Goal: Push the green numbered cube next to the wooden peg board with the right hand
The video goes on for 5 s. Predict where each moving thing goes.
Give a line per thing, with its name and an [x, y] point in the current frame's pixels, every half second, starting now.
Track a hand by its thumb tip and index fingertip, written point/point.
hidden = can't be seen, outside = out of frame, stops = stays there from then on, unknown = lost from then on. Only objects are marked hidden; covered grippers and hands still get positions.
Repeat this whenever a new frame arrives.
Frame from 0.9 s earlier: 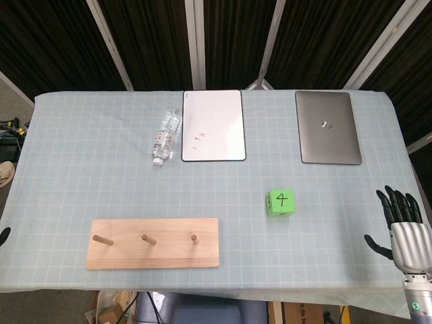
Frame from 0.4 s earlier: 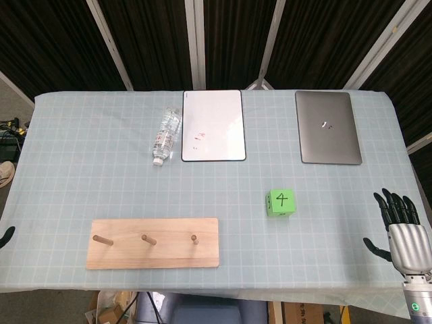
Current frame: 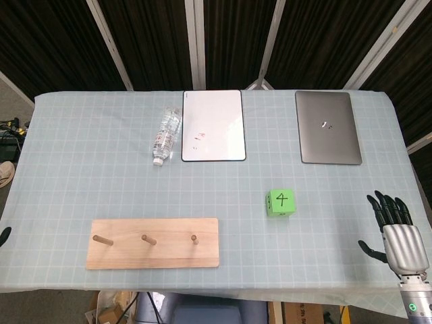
green numbered cube: [280, 202] [280, 202] [280, 202] [280, 202] [280, 202] [280, 202] [280, 202] [280, 202] [277, 202] [272, 201] [267, 202]
right robot hand: [360, 242]/[369, 196] [352, 232]/[356, 191] [340, 214]/[328, 188] [320, 207]/[307, 188] [307, 203]/[296, 185] [307, 202]/[297, 185] [312, 204]/[302, 188] [308, 205]/[298, 192] [300, 203]/[290, 190] [288, 200]/[279, 186] [274, 200]/[264, 187]

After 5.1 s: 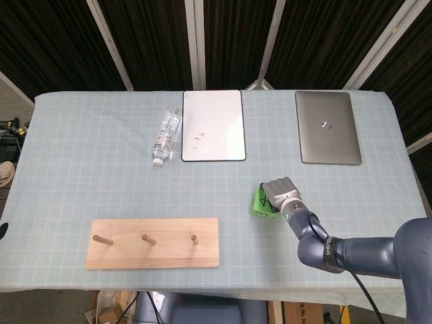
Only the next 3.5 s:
green numbered cube: [266, 202] [263, 206] [267, 214] [267, 222] [265, 227] [264, 229] hidden [260, 233]
right robot hand: [271, 200]/[261, 187] [263, 205]/[254, 192] [267, 209]/[259, 199] [266, 217]/[257, 208] [262, 227]/[253, 219] [259, 235]/[249, 228] [250, 229]/[239, 219] [250, 188]/[242, 155]

